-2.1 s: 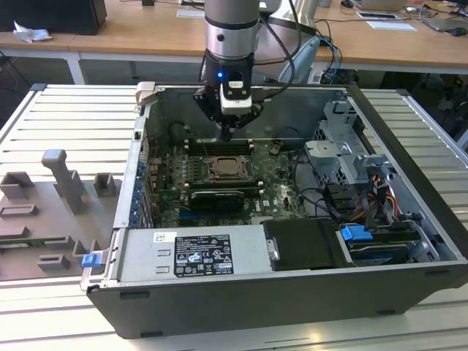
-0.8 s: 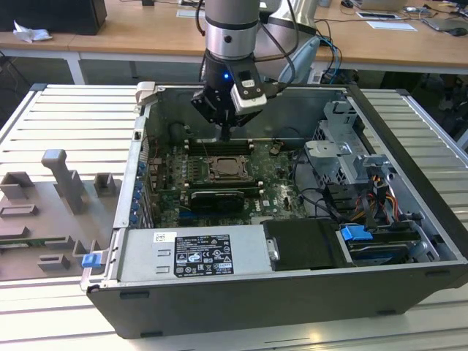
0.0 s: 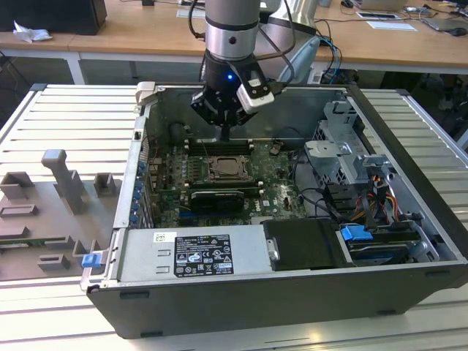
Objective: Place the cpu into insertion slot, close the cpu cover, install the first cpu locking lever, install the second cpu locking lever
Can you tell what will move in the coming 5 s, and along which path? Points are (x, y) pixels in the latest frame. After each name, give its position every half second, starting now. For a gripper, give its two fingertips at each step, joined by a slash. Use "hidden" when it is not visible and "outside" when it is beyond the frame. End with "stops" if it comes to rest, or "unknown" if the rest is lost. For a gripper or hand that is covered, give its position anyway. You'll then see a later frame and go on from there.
gripper: (226, 141)/(225, 141) (225, 141)/(225, 141) (224, 142)/(224, 142) (222, 142)/(222, 142) (215, 142)/(215, 142) (206, 142)/(206, 142) (202, 143)/(202, 143) (201, 144)/(200, 144) (197, 146)/(197, 146) stops

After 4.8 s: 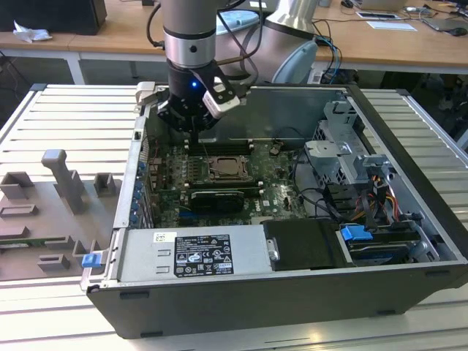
metal CPU locking lever: (205, 148) (205, 148) (205, 148) (205, 148) (205, 148) (205, 148) (205, 148) (206, 148) (208, 148) (212, 148) (217, 149)
gripper: (195, 146)/(195, 146) (194, 146)/(194, 146) (194, 146)/(193, 146) (193, 146)/(193, 146) (192, 146)/(192, 146) (191, 143)/(191, 143) (194, 140)/(194, 141) (201, 140)/(201, 140) (203, 140)/(203, 140) (205, 141)/(204, 141) (208, 141)/(208, 141)

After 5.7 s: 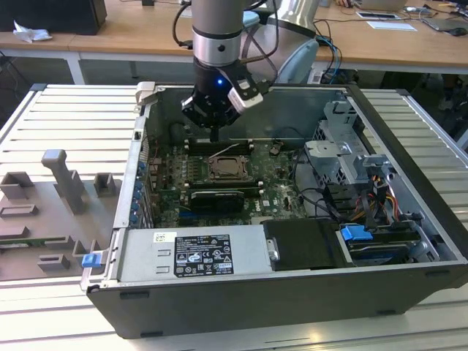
gripper: (216, 141)/(216, 141) (223, 140)/(223, 140) (225, 139)/(224, 139) (226, 142)/(226, 142) (226, 144)/(226, 144) (227, 145)/(226, 146) (228, 146)/(228, 146) (230, 147)/(230, 147) (231, 148)/(231, 148) stops

